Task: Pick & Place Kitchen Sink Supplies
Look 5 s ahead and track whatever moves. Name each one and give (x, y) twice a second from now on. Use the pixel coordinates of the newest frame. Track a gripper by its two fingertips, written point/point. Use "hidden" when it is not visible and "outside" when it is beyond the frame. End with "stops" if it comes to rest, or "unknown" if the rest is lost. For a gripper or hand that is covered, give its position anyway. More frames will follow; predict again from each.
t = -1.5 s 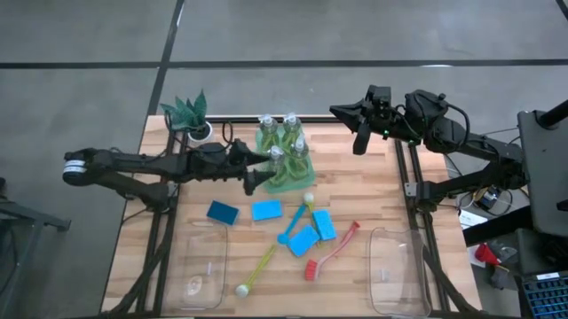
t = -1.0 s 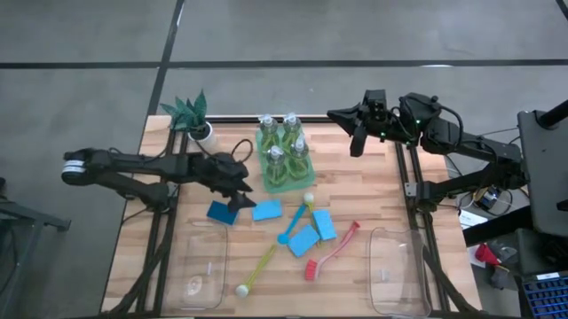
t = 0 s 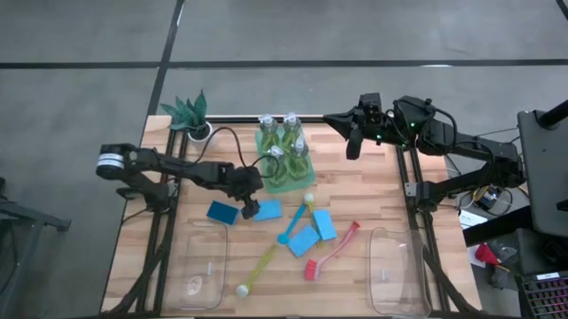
light blue sponge: (266, 210) (263, 209) (259, 209) (250, 212) (220, 231) (205, 250) (204, 260) (204, 263) stops
robot's left gripper: (255, 192)/(260, 206) (255, 196)/(259, 208) (257, 204)/(257, 204) (246, 203)/(246, 203) (213, 219)/(213, 219) (190, 246)/(190, 246) (193, 253)/(193, 253) (195, 257)/(195, 258) (189, 261)/(189, 268) (200, 245)/(199, 251) (220, 208)/(218, 218)

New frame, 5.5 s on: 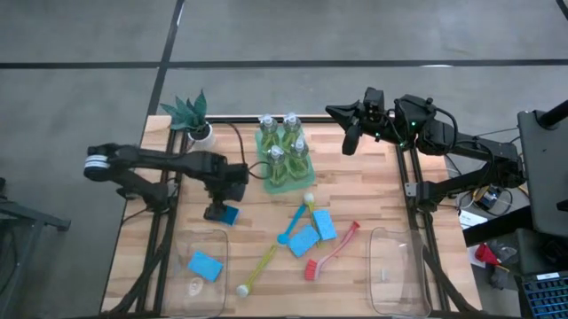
dark blue sponge: (223, 213) (223, 213) (223, 213) (219, 208) (215, 204) (204, 227) (201, 256) (204, 264) (205, 268) stops
robot's left gripper: (228, 199)/(224, 212) (224, 201)/(220, 213) (221, 205)/(220, 210) (218, 204)/(218, 204) (215, 194)/(215, 194) (197, 220)/(197, 220) (197, 252)/(197, 253) (196, 258)/(196, 259) (197, 261)/(197, 261) (199, 265)/(198, 267) (202, 255)/(199, 262)

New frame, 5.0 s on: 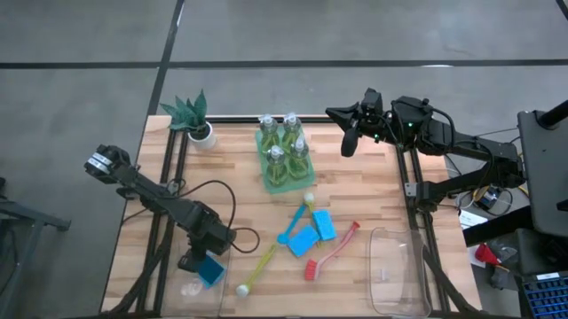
light blue sponge: (207, 274) (209, 267) (210, 260) stops
dark blue sponge: (209, 269) (210, 262) (211, 256) stops
light blue sponge: (324, 224) (324, 224) (324, 224) (324, 224) (324, 224) (324, 224) (324, 225) (324, 226) (322, 226) (315, 220) (301, 206)
clear plastic container: (195, 280) (198, 273) (201, 265) (203, 261) stops
robot's left gripper: (202, 255)/(199, 262) (209, 237)/(207, 245) (212, 234)/(211, 242) (242, 195)/(243, 204) (254, 151)/(257, 160) (254, 142)/(257, 152) (253, 143)/(256, 153) (253, 142)/(256, 153) (254, 141)/(257, 152) (256, 139)/(259, 149) (260, 148)/(260, 159)
robot's right gripper: (325, 111)/(325, 111) (325, 111)/(325, 111) (323, 117)/(323, 117) (325, 161)/(326, 161) (316, 203)/(328, 198) (316, 223)/(331, 213) (318, 236)/(330, 225) (319, 236)/(326, 229) (322, 233)/(322, 232) (321, 234)/(321, 234) (304, 217)/(304, 217)

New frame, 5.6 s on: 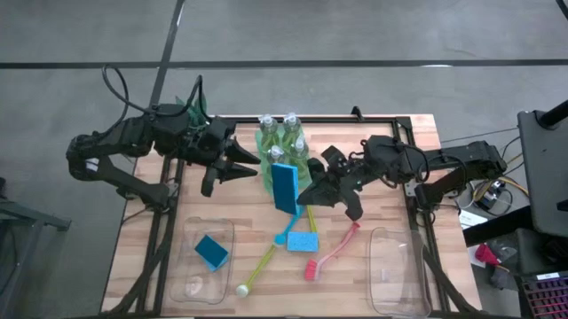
light blue sponge: (285, 189) (287, 167) (284, 159) (271, 162) (226, 196) (202, 230) (201, 245) (204, 251) (203, 252) (201, 253) (199, 254)
robot's left gripper: (260, 162)/(258, 172) (271, 156)/(267, 165) (279, 156)/(275, 164) (273, 161)/(273, 162) (219, 200)/(218, 201) (196, 230)/(195, 232) (199, 244)/(198, 245) (201, 245)/(200, 247) (203, 245)/(198, 250) (205, 243)/(199, 252) (191, 259)/(188, 265)
robot's right gripper: (297, 200)/(297, 200) (296, 181)/(296, 180) (292, 174)/(292, 174) (288, 171)/(288, 170) stops

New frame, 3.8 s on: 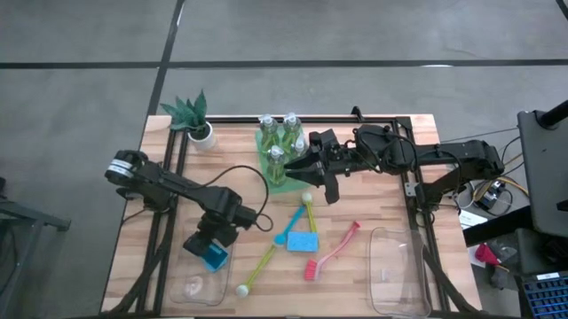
light blue sponge: (303, 242) (303, 242) (303, 242) (303, 242) (303, 242) (303, 242) (303, 242) (302, 240) (298, 237) (291, 222) (284, 207)
robot's left gripper: (201, 246)/(200, 249) (203, 242)/(197, 250) (193, 258)/(189, 264) (191, 257)/(189, 262) (211, 248)/(209, 252) (236, 221)/(232, 233) (242, 211)/(238, 227) (245, 209)/(241, 225) (247, 204)/(243, 220) (253, 199)/(251, 215) (262, 184)/(266, 194)
robot's right gripper: (286, 173)/(285, 167) (287, 173)/(285, 167) (287, 173)/(285, 167) (295, 185)/(294, 180) (316, 215)/(317, 210) (311, 237)/(312, 226) (313, 242)/(313, 233) (312, 237)/(313, 234) (311, 233)/(311, 232) (297, 204)/(297, 204) (296, 196)/(296, 196)

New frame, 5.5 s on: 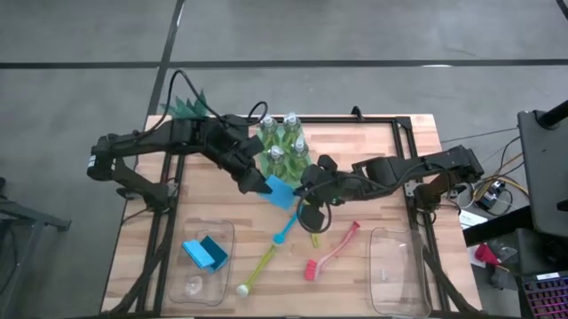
dark blue sponge: (211, 253) (211, 253) (211, 253) (212, 253) (216, 252) (223, 249) stops
light blue sponge: (277, 192) (273, 191) (225, 222) (208, 238) (198, 249) stops
robot's left gripper: (267, 183)/(272, 190) (268, 185)/(269, 187) (224, 214)/(223, 215) (199, 236)/(199, 238) (202, 243)/(202, 245) (204, 242)/(205, 250) (210, 241)/(209, 249) (235, 217)/(230, 224) (259, 190)/(253, 200) (258, 188)/(252, 198) (260, 184)/(254, 195)
robot's right gripper: (295, 192)/(295, 192) (292, 192)/(292, 192) (295, 198)/(297, 188) (294, 194)/(297, 184) (294, 194)/(297, 184) (293, 193)/(295, 184) (294, 191)/(295, 187) (324, 227)/(324, 227) (326, 242)/(324, 231) (333, 261)/(328, 249) (331, 259)/(327, 247)

